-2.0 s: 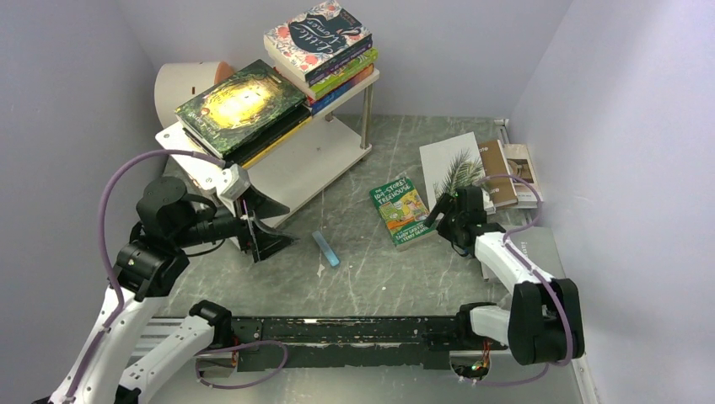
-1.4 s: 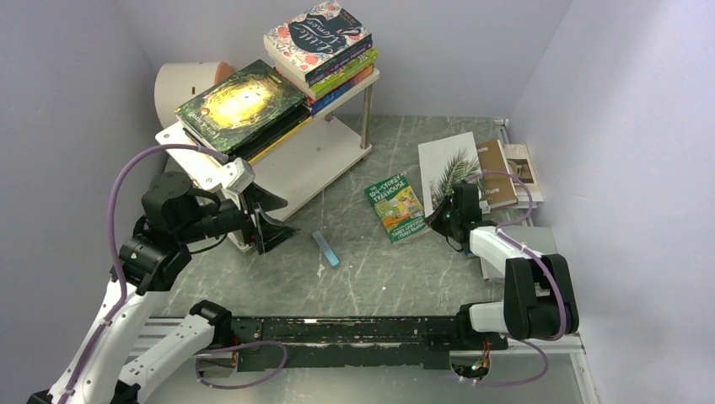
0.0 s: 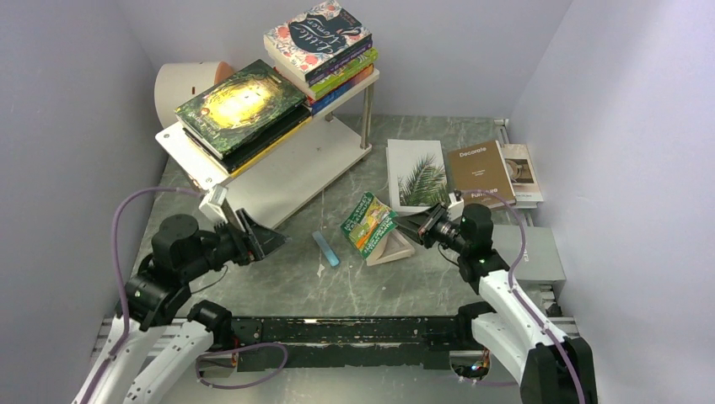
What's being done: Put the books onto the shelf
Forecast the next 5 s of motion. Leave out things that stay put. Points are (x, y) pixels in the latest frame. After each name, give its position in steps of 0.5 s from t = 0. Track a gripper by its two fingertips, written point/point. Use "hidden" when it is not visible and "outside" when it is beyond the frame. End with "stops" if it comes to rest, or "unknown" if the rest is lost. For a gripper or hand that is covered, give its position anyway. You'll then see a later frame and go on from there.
green Treehouse book: (377, 229) (347, 233) (321, 228) (305, 230) (293, 234) (277, 235) (248, 183) (259, 126) (270, 117) (308, 118) (339, 133)
robot's left gripper: (274, 241)/(289, 236) (284, 268)/(294, 244) (288, 266)/(290, 237) (290, 248)/(286, 221) (282, 226)/(281, 222) (257, 220)/(256, 217) (219, 157)/(219, 156) (232, 111)/(232, 108) (236, 107)/(236, 104) (281, 121)/(289, 118) (299, 125)/(306, 137)
robot's right gripper: (394, 221)/(394, 221) (370, 220)/(370, 221) (339, 209)/(339, 210) (327, 216)/(327, 216) (328, 226)/(328, 226) (337, 229)/(344, 237) (344, 216)/(345, 212) (304, 185)/(303, 180) (292, 158)/(292, 158) (345, 140)/(345, 139) (372, 163)/(371, 160)

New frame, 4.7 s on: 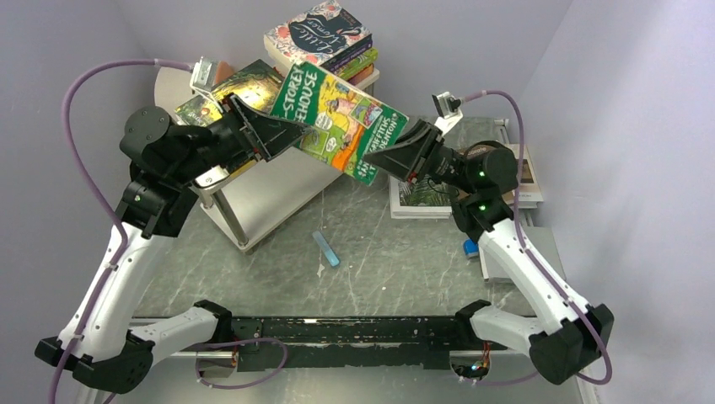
green Treehouse book: (336, 123) (341, 143) (314, 138) (213, 92) (228, 84) (242, 87) (243, 91) (244, 99) stops
robot's left gripper: (299, 122)/(310, 127) (307, 144)/(309, 155) (304, 145)/(306, 148) (181, 107)/(186, 104) (229, 93)/(235, 88) (230, 95)/(239, 87) (219, 91)/(246, 73) (170, 95)/(210, 73) (211, 122)/(248, 126) (264, 187)/(285, 217) (283, 194)/(300, 219)
robot's right gripper: (364, 153)/(363, 151) (374, 169)/(372, 166) (372, 167)/(368, 158) (369, 141)/(377, 137) (369, 148)/(378, 146) (368, 150)/(377, 150) (369, 150)/(378, 150) (370, 151)/(380, 152) (375, 156)/(391, 160) (405, 178)/(432, 187) (403, 187)/(430, 193)

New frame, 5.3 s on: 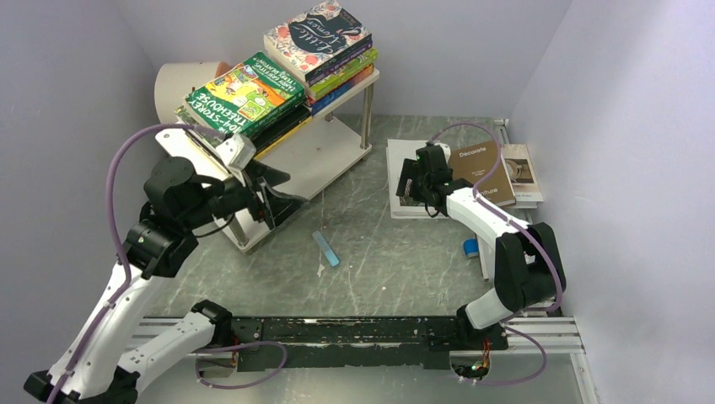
white palm-leaf book: (418, 177) (418, 177) (418, 177) (418, 177) (418, 178) (420, 182) (419, 188) (416, 196) (417, 202) (422, 206) (423, 207)
robot's left gripper: (290, 176)/(307, 199) (357, 190)/(376, 216) (399, 202)/(429, 221) (388, 196)/(415, 200) (391, 202)/(405, 203) (392, 200)/(392, 200) (396, 197)/(396, 197) (394, 198)/(394, 198) (417, 214)/(417, 214) (421, 223)/(425, 226) (427, 229)/(433, 234)
robot's right gripper: (401, 189)/(428, 194) (409, 188)/(430, 194) (436, 192)/(460, 206) (433, 192)/(454, 204) (429, 195)/(444, 204) (429, 212)/(442, 221) (426, 207)/(444, 224) (426, 200)/(442, 217) (426, 186)/(443, 205) (435, 175)/(453, 194) (430, 180)/(449, 199)

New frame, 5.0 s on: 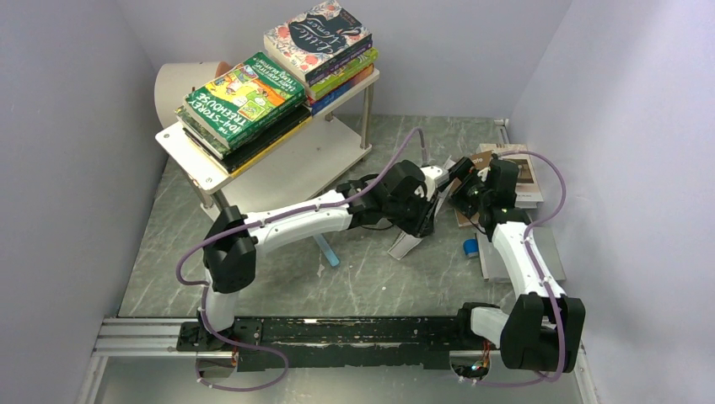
white palm-leaf book: (423, 208) (425, 211) (415, 202) (391, 196) (379, 201) (383, 203) (384, 202) (382, 195) (375, 174) (346, 113) (346, 83)
robot's left gripper: (427, 230)/(433, 235) (425, 231)/(437, 241) (394, 200)/(417, 212) (361, 178)/(390, 189) (331, 142)/(361, 158) (304, 153)/(336, 161) (324, 166)/(350, 167) (349, 163)/(354, 166) (343, 147)/(348, 150) (298, 104)/(303, 102) (295, 79)/(298, 72)
robot's right gripper: (430, 180)/(449, 199) (439, 192)/(452, 205) (432, 184)/(439, 191) (408, 171)/(410, 174) (389, 178)/(388, 179) (392, 175)/(388, 179) (397, 174)/(394, 174) (403, 171)/(398, 170) (410, 146)/(405, 148) (430, 134)/(434, 138) (393, 145)/(388, 150)

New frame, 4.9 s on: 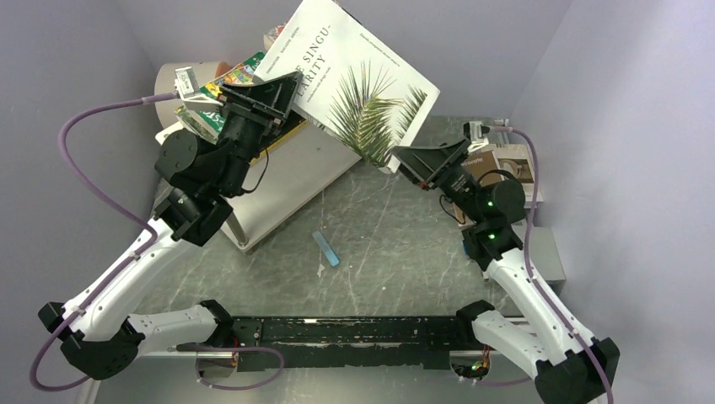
white palm-leaf book: (346, 83) (347, 88) (354, 108) (369, 155) (347, 192) (309, 199) (292, 197) (287, 201) stops
robot's left gripper: (295, 79)/(298, 73) (298, 88)/(301, 80) (283, 99)/(300, 83) (240, 102)/(270, 92) (240, 117)/(275, 112) (224, 128)/(260, 125) (219, 131)/(256, 128) (220, 135)/(258, 132) (219, 138)/(256, 135) stops
robot's right gripper: (394, 146)/(388, 150) (392, 130)/(386, 133) (408, 128)/(404, 130) (420, 173)/(416, 177) (390, 193)/(391, 198) (337, 186)/(340, 191) (310, 175)/(314, 181) (311, 163)/(326, 173) (329, 154)/(349, 163) (306, 215)/(327, 222) (290, 216)/(306, 223)

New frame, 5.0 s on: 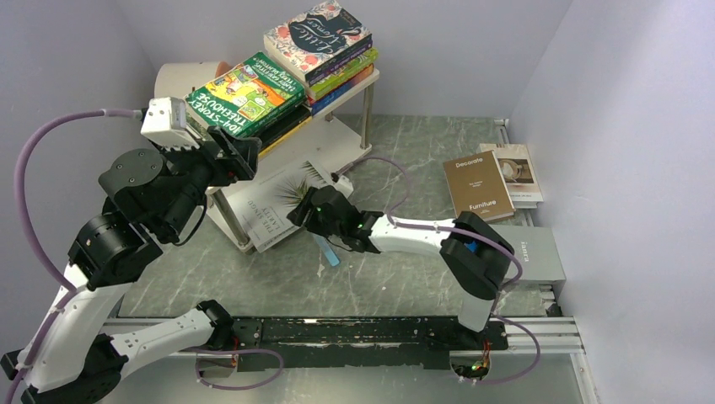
white palm-leaf book: (286, 201) (279, 198) (276, 193) stops
brown Decorate Furniture book: (478, 187) (478, 187) (478, 187) (478, 187) (478, 187) (478, 187) (478, 188) (477, 188) (456, 195) (430, 199) (428, 199)
robot's left gripper: (222, 142)/(259, 139) (220, 142)/(257, 139) (218, 142)/(255, 138) (216, 142)/(254, 138) (215, 142)/(252, 138) (216, 142)/(254, 141) (257, 145)/(290, 157) (319, 174)/(337, 197) (349, 190)/(365, 214) (380, 211)/(406, 227) (390, 217)/(417, 223)
robot's right gripper: (289, 216)/(305, 222) (283, 215)/(296, 220) (282, 206)/(296, 209) (284, 196)/(305, 199) (286, 196)/(302, 198) (329, 173)/(350, 180) (451, 148)/(479, 165) (487, 165)/(515, 179) (459, 192)/(483, 204) (432, 201)/(454, 212) (433, 201)/(454, 213)

